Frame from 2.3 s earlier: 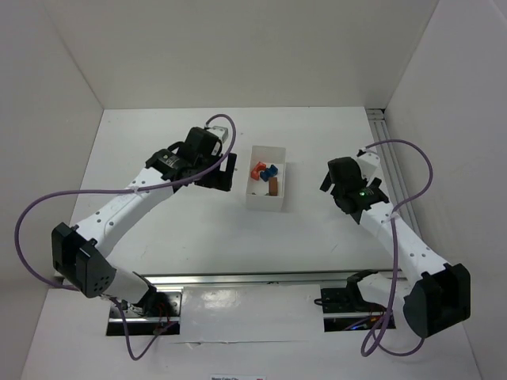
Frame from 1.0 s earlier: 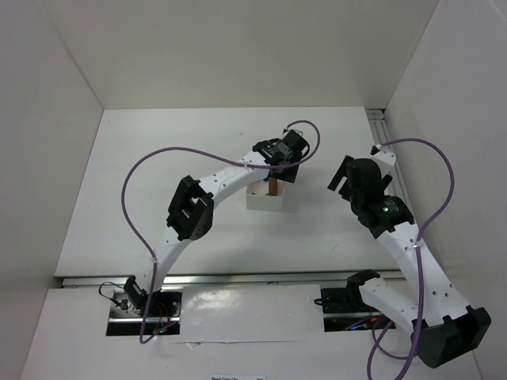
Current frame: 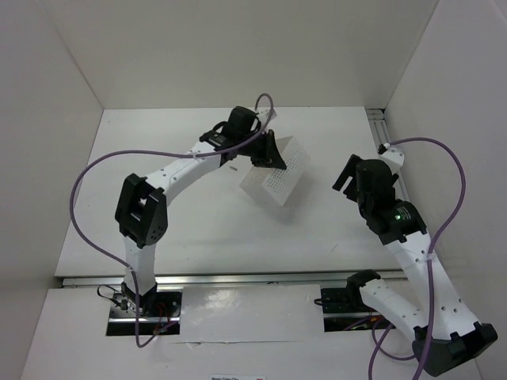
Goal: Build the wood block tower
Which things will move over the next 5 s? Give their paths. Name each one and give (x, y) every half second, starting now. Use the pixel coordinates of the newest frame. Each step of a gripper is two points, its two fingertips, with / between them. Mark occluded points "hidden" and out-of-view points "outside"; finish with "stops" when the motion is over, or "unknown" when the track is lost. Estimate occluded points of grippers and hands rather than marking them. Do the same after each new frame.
white perforated plastic bin: (274, 171) (282, 178) (285, 181) (287, 178) (294, 176) (299, 178) (306, 175) (279, 138) (194, 153) (142, 164) (136, 161)
robot's left gripper: (286, 167)/(286, 167) (281, 168)/(281, 168) (281, 169)/(281, 169) (284, 161)/(284, 161) (290, 159)/(290, 159) (295, 162)/(295, 162) (305, 159)/(305, 159) (283, 141)/(283, 141) (200, 142)/(200, 142) (155, 158)/(155, 158) (144, 155)/(165, 150)
robot's right gripper: (341, 176)/(365, 187) (341, 180)/(366, 191) (340, 181)/(365, 192) (338, 181)/(364, 192) (338, 181)/(364, 192) (338, 182)/(365, 193) (343, 175)/(370, 187) (351, 160)/(381, 173) (325, 166)/(354, 174) (314, 175)/(341, 181) (298, 174)/(324, 179)

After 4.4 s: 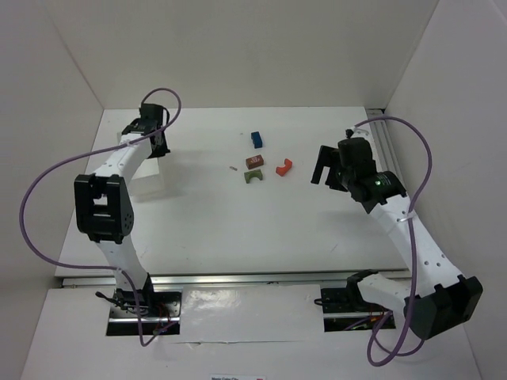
brown rectangular block: (254, 161) (254, 161) (254, 161) (252, 161) (250, 161) (250, 161) hidden (250, 179) (250, 178) (250, 179) (256, 178)
green arch block: (253, 176) (253, 176) (253, 176) (253, 176) (253, 176) (253, 176) (255, 185) (255, 186) (255, 186) hidden hidden
robot's left gripper: (158, 155)/(158, 155) (144, 158)/(163, 153) (175, 140)/(200, 138) (163, 164)/(188, 162) (158, 166)/(183, 162) (164, 170)/(188, 167) (183, 159)/(204, 155) (227, 165)/(239, 158) (243, 176)/(252, 170) (253, 180)/(257, 177) (247, 177)/(254, 175)
robot's right gripper: (315, 174)/(343, 181) (305, 174)/(332, 180) (256, 157)/(279, 161) (243, 157)/(263, 166) (242, 154)/(256, 159) (247, 162)/(255, 163) (249, 169)/(257, 167) (250, 183)/(258, 179) (250, 186)/(257, 181) (252, 189)/(260, 183) (256, 190)/(279, 177)

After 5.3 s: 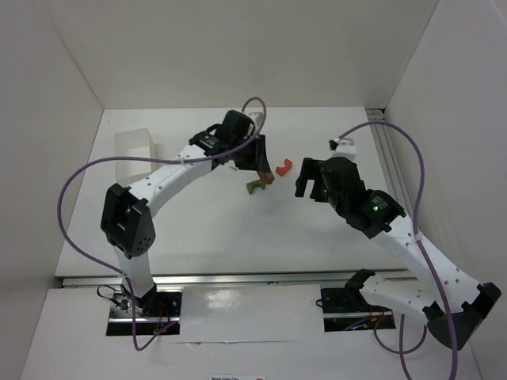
brown rectangular block: (265, 176) (279, 193) hidden hidden hidden (273, 188) stops
robot's left gripper: (260, 169)/(269, 169) (273, 184)/(282, 186) (267, 184)/(276, 186) (267, 185)/(277, 185) (264, 189)/(282, 190) (247, 166)/(268, 166) (192, 187)/(213, 181) (185, 194)/(205, 188) (183, 196)/(202, 189) (183, 196)/(203, 189) (203, 184)/(224, 180)
robot's right gripper: (298, 181)/(326, 184) (327, 186)/(354, 199) (328, 186)/(355, 200) (327, 187)/(354, 200) (327, 187)/(354, 201) (316, 187)/(345, 197) (279, 183)/(305, 180) (267, 166)/(291, 162) (275, 158)/(298, 158) (285, 168)/(295, 170) (286, 153)/(290, 154)

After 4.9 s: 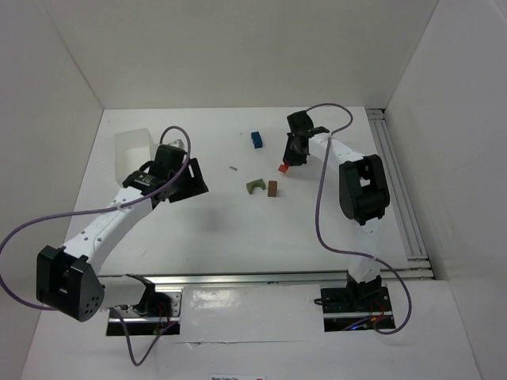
red arch block: (286, 164) (271, 142) (244, 156) (242, 161) (241, 160) (237, 161) (227, 164) (203, 172) (197, 182) (196, 186) (196, 187)
robot's left gripper: (188, 195)/(208, 189) (215, 164)/(233, 158) (229, 153)/(244, 145) (227, 160)/(238, 151) (230, 154)/(237, 147) (230, 154)/(235, 149) (216, 157)/(222, 152) (193, 162)/(201, 158) (189, 176)/(197, 173) (186, 182)/(206, 174) (173, 161)/(196, 151)
robot's right gripper: (287, 163)/(291, 164) (269, 140)/(272, 141) (241, 154)/(244, 153) (240, 159)/(243, 157) (237, 158)/(241, 157) (236, 159)/(239, 158) (228, 159)/(238, 155) (232, 164)/(250, 159) (242, 171)/(263, 167) (244, 170)/(266, 166) (241, 174)/(258, 170)

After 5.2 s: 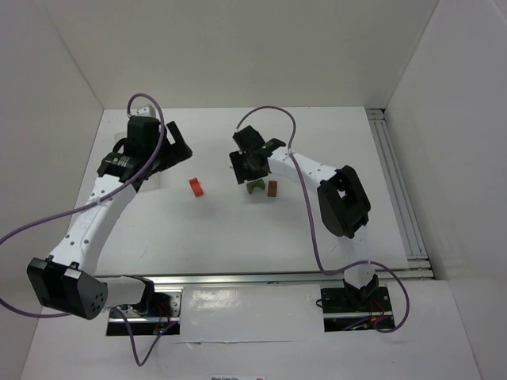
green arch block: (255, 186) (254, 185) (250, 184) hidden (232, 173) (231, 177) (231, 176) (231, 173) (231, 163) hidden (230, 176)
robot's left gripper: (166, 161)/(190, 150) (166, 164)/(189, 153) (168, 169)/(191, 158) (164, 173)/(187, 161) (203, 172)/(218, 158) (222, 175)/(232, 163) (228, 177)/(234, 169) (232, 177)/(236, 173) (226, 167)/(233, 165) (221, 173)/(230, 173) (218, 181)/(236, 181)
robot's right gripper: (240, 182)/(253, 178) (240, 190)/(253, 186) (244, 187)/(247, 186) (240, 187)/(242, 186) (231, 180)/(233, 179) (231, 183)/(233, 182) (231, 182)/(233, 181) (232, 182)/(234, 180) (258, 176)/(275, 168) (292, 171)/(312, 168) (286, 177)/(306, 174)

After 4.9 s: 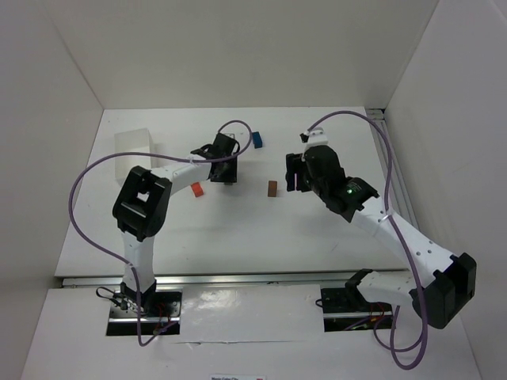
robot's left gripper: (222, 180)/(233, 180) (211, 171)/(232, 170) (143, 167)/(165, 155) (146, 179)/(168, 168) (150, 179)/(171, 168) (158, 182)/(184, 177) (187, 171)/(208, 179) (195, 177)/(213, 188) (190, 179)/(209, 190) (190, 182)/(208, 192) (190, 177)/(206, 184)
robot's right gripper: (287, 176)/(307, 173) (264, 182)/(284, 177) (197, 185)/(218, 177) (191, 192)/(211, 183) (201, 196)/(219, 188) (227, 197)/(251, 187) (253, 185)/(282, 179) (252, 185)/(281, 180) (251, 187)/(281, 181) (250, 190)/(279, 184) (255, 192)/(284, 186)

